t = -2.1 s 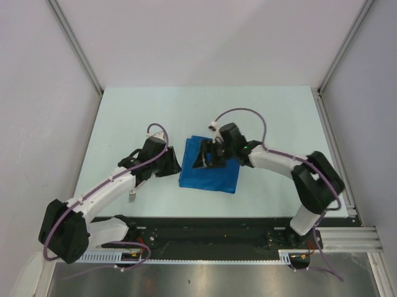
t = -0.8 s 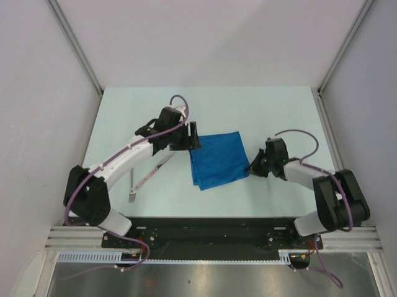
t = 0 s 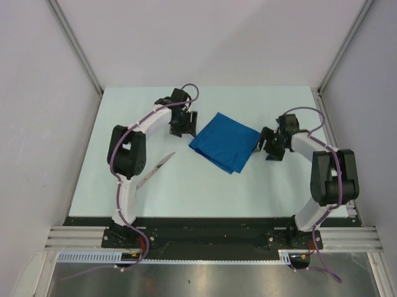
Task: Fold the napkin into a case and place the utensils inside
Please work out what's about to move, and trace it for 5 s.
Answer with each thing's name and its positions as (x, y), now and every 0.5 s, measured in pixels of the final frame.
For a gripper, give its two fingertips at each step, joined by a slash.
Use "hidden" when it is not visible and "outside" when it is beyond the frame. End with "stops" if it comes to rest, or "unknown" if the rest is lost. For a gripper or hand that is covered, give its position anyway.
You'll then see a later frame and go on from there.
blue napkin: (226, 143) (226, 144) (227, 154) stops
robot's left gripper: (182, 137)/(195, 137) (192, 145)/(194, 145) (201, 178)/(205, 177) (205, 172)/(216, 168) (212, 180)/(220, 175) (216, 179)/(218, 179) (214, 181)/(218, 180) (214, 181)/(218, 179) (215, 180)/(218, 179) (216, 173)/(216, 173) (208, 174)/(208, 174)
robot's right gripper: (253, 152)/(266, 158) (249, 162)/(261, 168) (251, 165)/(264, 172) (257, 168)/(270, 175) (260, 167)/(273, 175) (258, 164)/(270, 172) (255, 162)/(265, 166) (259, 164)/(265, 165) (260, 164)/(260, 164) (260, 160)/(260, 160) (254, 162)/(254, 162)

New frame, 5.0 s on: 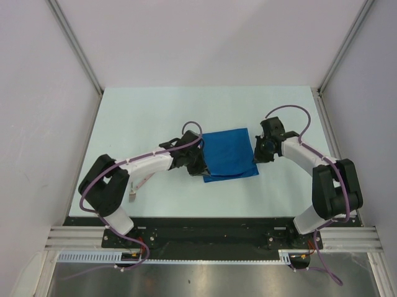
robot's left gripper: (209, 173)/(209, 173) (206, 177)/(206, 177) (194, 179)/(204, 177) (211, 174)/(211, 174) (207, 178)/(211, 177) (202, 165)/(206, 164) (200, 170)/(204, 170) (199, 173)/(203, 172) (199, 173)/(203, 173) (200, 174)/(204, 174) (204, 169)/(207, 169)
robot's right gripper: (254, 162)/(254, 162) (253, 167)/(253, 167) (250, 168)/(256, 169) (248, 164)/(250, 165) (251, 168)/(253, 168) (252, 165)/(256, 166) (252, 171)/(255, 171) (253, 172)/(256, 172) (254, 172)/(254, 172) (254, 169)/(254, 169) (254, 169)/(254, 169)

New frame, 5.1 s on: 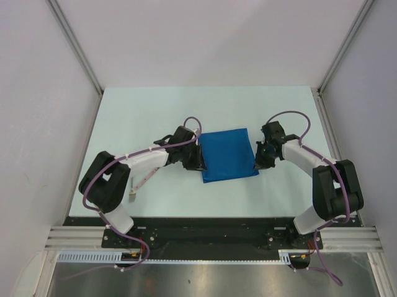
robot's left gripper: (204, 169)/(207, 169) (205, 171)/(207, 171) (206, 172)/(208, 171) (205, 173)/(208, 172) (205, 173)/(208, 172) (205, 173)/(208, 172) (206, 170)/(209, 170) (203, 177)/(206, 177) (203, 178)/(206, 178) (203, 178)/(206, 178) (196, 177)/(203, 175)
robot's right gripper: (254, 169)/(254, 169) (253, 167)/(253, 167) (255, 171)/(255, 171) (252, 170)/(254, 171) (251, 171)/(253, 172) (253, 171)/(253, 171) (248, 157)/(248, 157) (220, 143)/(220, 143) (208, 138)/(208, 138) (203, 136)/(203, 136) (201, 136)/(206, 136)

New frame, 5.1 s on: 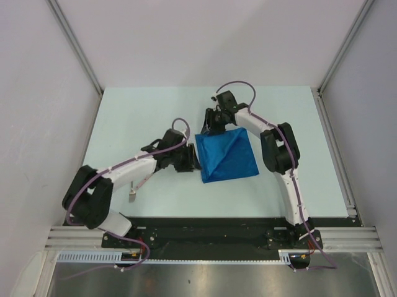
robot's left gripper: (193, 170)/(201, 168) (203, 145)/(209, 144) (198, 137)/(205, 137) (198, 140)/(203, 140) (201, 138)/(202, 138) (202, 135)/(202, 135) (199, 134)/(199, 134) (200, 134)/(200, 134) (200, 134)/(200, 134) (189, 132)/(205, 130) (208, 160)/(208, 160)
robot's right gripper: (202, 133)/(209, 135) (227, 123)/(231, 124) (231, 131)/(234, 132) (233, 130)/(235, 130) (233, 129)/(234, 129) (239, 130)/(239, 130) (241, 131)/(241, 131) stops

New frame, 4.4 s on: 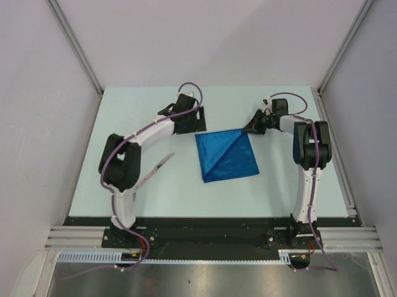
robot's left gripper: (189, 132)/(205, 130) (208, 160)/(208, 160) (208, 172)/(208, 172) (207, 177)/(207, 177) (206, 177)/(206, 177) (214, 164)/(214, 164) (210, 175)/(210, 175) (208, 176)/(209, 176) (187, 142)/(200, 138) (192, 146)/(202, 144) (197, 141)/(203, 140)
robot's right gripper: (243, 131)/(243, 131) (242, 131)/(243, 131) (242, 131)/(242, 131) (242, 130)/(242, 130) (242, 130)/(242, 130) (239, 129)/(241, 130) (226, 138)/(231, 140) (223, 143)/(226, 145) (205, 152)/(219, 151) (214, 167)/(227, 165) (210, 166)/(219, 165)

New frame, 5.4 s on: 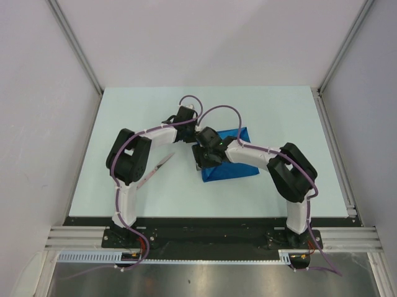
blue napkin: (227, 155) (227, 155) (227, 155) (227, 155) (202, 161) (144, 159) (180, 170) (197, 168) (207, 164) stops
robot's left gripper: (197, 140)/(200, 139) (199, 140)/(200, 139) (200, 139)/(200, 139) (201, 139)/(201, 139) (181, 131)/(181, 131) (150, 126)/(150, 126) (196, 139)/(196, 139) (220, 140)/(220, 140) (229, 129)/(237, 127) (220, 143)/(231, 143) (223, 176)/(233, 179)
robot's right gripper: (198, 169)/(209, 166) (200, 174)/(209, 171) (205, 172)/(205, 171) (207, 171)/(207, 171) (182, 173)/(182, 173) (142, 179)/(142, 179) (201, 181)/(201, 181) (224, 178)/(224, 178) (230, 184)/(237, 187) (243, 163)/(252, 168) (237, 151)/(240, 152)

